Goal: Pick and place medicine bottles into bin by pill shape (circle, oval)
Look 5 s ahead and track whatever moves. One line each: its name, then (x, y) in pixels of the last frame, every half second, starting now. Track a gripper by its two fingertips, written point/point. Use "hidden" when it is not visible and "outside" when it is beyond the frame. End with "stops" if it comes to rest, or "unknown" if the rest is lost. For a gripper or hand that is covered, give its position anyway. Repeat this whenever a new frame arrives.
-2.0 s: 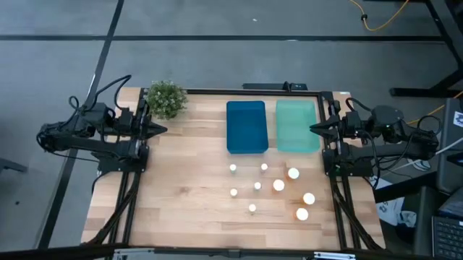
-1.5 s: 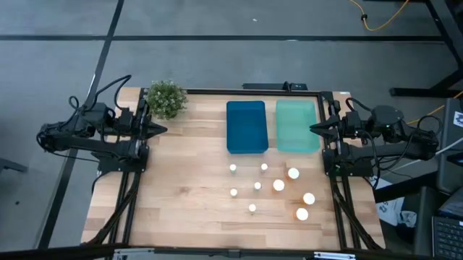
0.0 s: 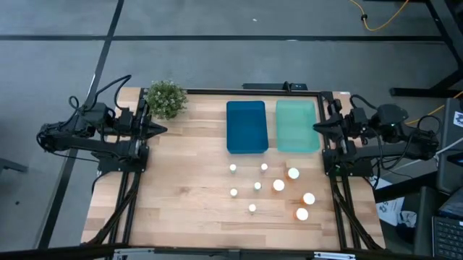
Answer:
robot's left gripper: (168, 130)/(168, 130) (168, 130)/(168, 130) (168, 130)/(168, 130) (168, 130)/(168, 130) (168, 130)/(168, 130) (167, 128)/(167, 129) (176, 118)/(176, 118) (218, 139)/(218, 139) (228, 161)/(228, 161) (224, 162)/(224, 162) (226, 159)/(225, 166)
robot's right gripper: (314, 130)/(313, 127) (288, 142)/(288, 140) (276, 146)/(276, 144) (273, 142)/(273, 141) (270, 148)/(271, 146) (271, 154)/(271, 152) (271, 154)/(271, 152) (272, 154)/(272, 152) (273, 154)/(273, 152) (275, 151)/(275, 149) (288, 129)/(288, 127)

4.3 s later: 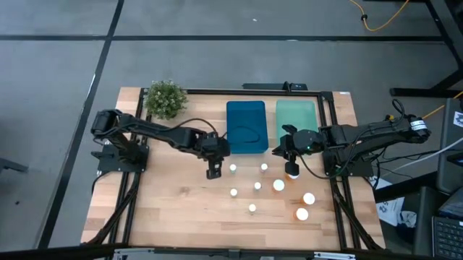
robot's left gripper: (223, 160)/(223, 160) (225, 160)/(224, 164) (226, 161)/(225, 168) (231, 165)/(230, 171) (237, 165)/(236, 171) (237, 165)/(237, 169) (247, 123)/(247, 127) (240, 108)/(241, 112) (239, 111)/(240, 116) (238, 112)/(240, 118) (241, 108)/(243, 115)
robot's right gripper: (273, 154)/(273, 152) (284, 134)/(284, 131) (293, 128)/(294, 126) stops

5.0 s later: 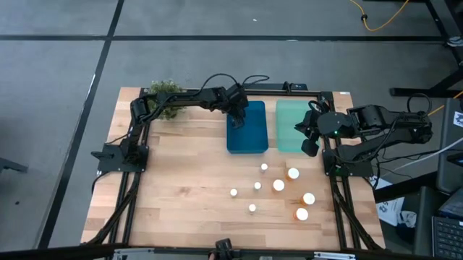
small white-capped vial: (234, 194) (234, 194) (234, 194) hidden hidden hidden (255, 117) (252, 116) (249, 119) hidden hidden
robot's left gripper: (241, 108)/(243, 115) (239, 120)/(240, 128) (219, 170)/(217, 179) (231, 187)/(229, 196) (236, 187)/(235, 196) (243, 175)/(242, 179) (255, 117)/(255, 121) (253, 110)/(253, 113) (250, 116)/(251, 119) (250, 115)/(250, 121) (258, 113)/(259, 121)

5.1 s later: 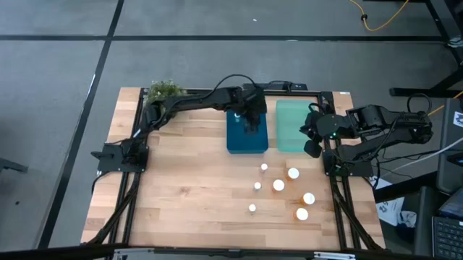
small white-capped vial: (264, 168) hidden hidden hidden hidden hidden hidden (257, 129) (255, 133) stops
robot's left gripper: (259, 116)/(260, 123) (247, 152)/(245, 160) (258, 163)/(256, 171) (264, 163)/(261, 170) (266, 164)/(264, 172) (266, 166)/(265, 170) (267, 138)/(266, 142) (260, 123)/(259, 127) (258, 130)/(258, 134) stops
robot's right gripper: (301, 132)/(301, 130) (315, 135)/(316, 133) stops

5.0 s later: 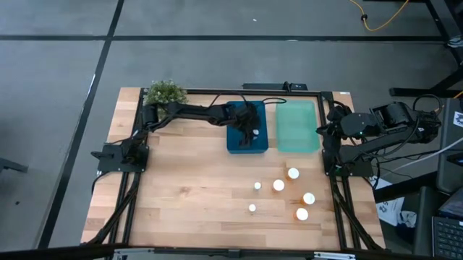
small white-capped vial: (258, 187) (258, 187) (258, 187) hidden hidden hidden hidden (242, 121) (238, 126) stops
robot's left gripper: (258, 127)/(257, 135) (259, 142)/(257, 152) (248, 175)/(244, 184) (258, 181)/(255, 189) (260, 182)/(257, 191) (260, 183)/(258, 189) (256, 161)/(254, 165) (242, 118)/(242, 122) (237, 125)/(237, 129) stops

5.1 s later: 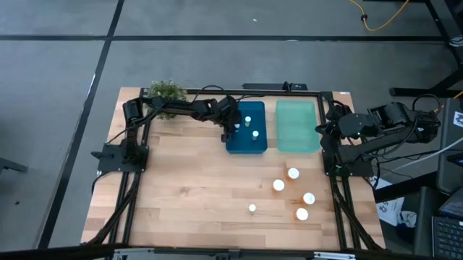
small white-capped vial: (252, 209) (252, 209) (252, 209) (252, 209) (252, 209) (252, 208) (254, 206) (255, 204) (253, 180) (249, 141) (248, 137)
robot's left gripper: (238, 124)/(238, 129) (244, 120)/(244, 126) (244, 146)/(243, 152) (246, 186)/(243, 193) (249, 196)/(245, 207) (257, 201)/(253, 212) (259, 204)/(255, 215) (258, 205)/(256, 212) (258, 170)/(257, 174) (251, 132)/(251, 135) (249, 136)/(249, 139)

